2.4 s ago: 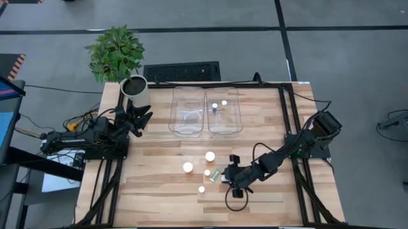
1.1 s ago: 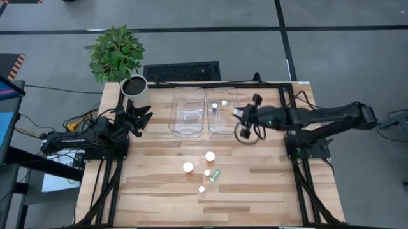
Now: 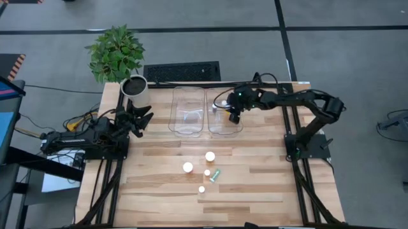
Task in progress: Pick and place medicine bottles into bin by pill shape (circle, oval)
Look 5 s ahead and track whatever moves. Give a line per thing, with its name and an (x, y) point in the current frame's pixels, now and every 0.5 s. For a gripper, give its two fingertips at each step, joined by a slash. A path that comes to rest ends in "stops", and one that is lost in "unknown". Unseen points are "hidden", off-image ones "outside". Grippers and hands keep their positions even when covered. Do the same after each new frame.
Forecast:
robot's right gripper: (225, 110)/(227, 106) (225, 112)/(226, 108) (225, 112)/(227, 107) (225, 112)/(227, 107) (226, 113)/(228, 108) (226, 112)/(228, 106) (228, 116)/(229, 108) (225, 164)/(223, 155) (216, 182)/(212, 174) (216, 187)/(212, 178) (215, 187)/(210, 179)

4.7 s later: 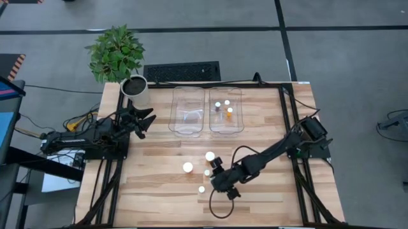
robot's right gripper: (215, 185)/(211, 177) (215, 187)/(210, 179) (216, 185)/(212, 177) (221, 185)/(215, 178) (220, 183)/(213, 176) (220, 183)/(214, 177) (223, 184)/(216, 177) (231, 179)/(223, 175) stops

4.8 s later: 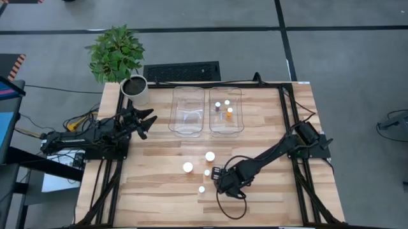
green pill bottle: hidden hidden (219, 160) (226, 152) (229, 151) (227, 155) stops
robot's right gripper: (229, 178)/(223, 176) (225, 180)/(221, 177) (217, 173)/(214, 167) (226, 146)/(226, 140) (228, 154)/(228, 149) (225, 157)/(226, 153) (224, 158)/(225, 153) (224, 161)/(226, 154) (225, 160)/(227, 151) (230, 154)/(231, 145) (227, 159)/(226, 149)

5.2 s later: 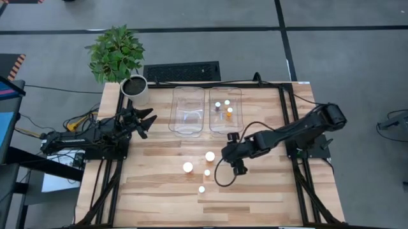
robot's right gripper: (227, 162)/(226, 152) (227, 161)/(225, 151) (227, 162)/(226, 153) (228, 162)/(227, 153) (228, 161)/(227, 153) (227, 160)/(225, 151) (227, 160)/(226, 152) (227, 159)/(226, 153) (228, 154)/(227, 149) (232, 118)/(232, 112) (224, 110)/(224, 105)

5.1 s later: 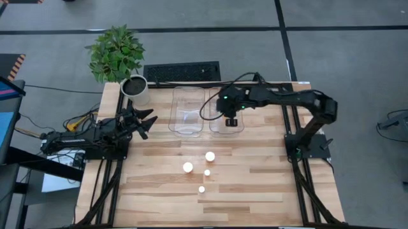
robot's right gripper: (222, 112)/(222, 107) (221, 114)/(221, 109) (221, 113)/(221, 108) (220, 113)/(220, 108) (220, 115)/(220, 110) (220, 115)/(220, 111) (220, 117)/(220, 112) (221, 118)/(221, 111) (221, 114)/(222, 106) (224, 112)/(224, 103) (224, 155)/(222, 144)

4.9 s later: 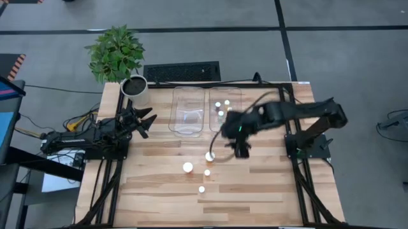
robot's left gripper: (152, 109)/(157, 115) (153, 109)/(157, 115) (153, 109)/(157, 116) (154, 111)/(158, 117) (153, 108)/(156, 115) (150, 105)/(153, 112) (151, 105)/(154, 113) (149, 102)/(153, 109) stops
robot's right gripper: (225, 146)/(224, 136) (215, 166)/(213, 156) (217, 158)/(215, 148) (242, 145)/(242, 133) (238, 132)/(241, 122) (226, 103)/(230, 93) (220, 99)/(222, 90) (216, 104)/(218, 95) (217, 105)/(219, 97) stops

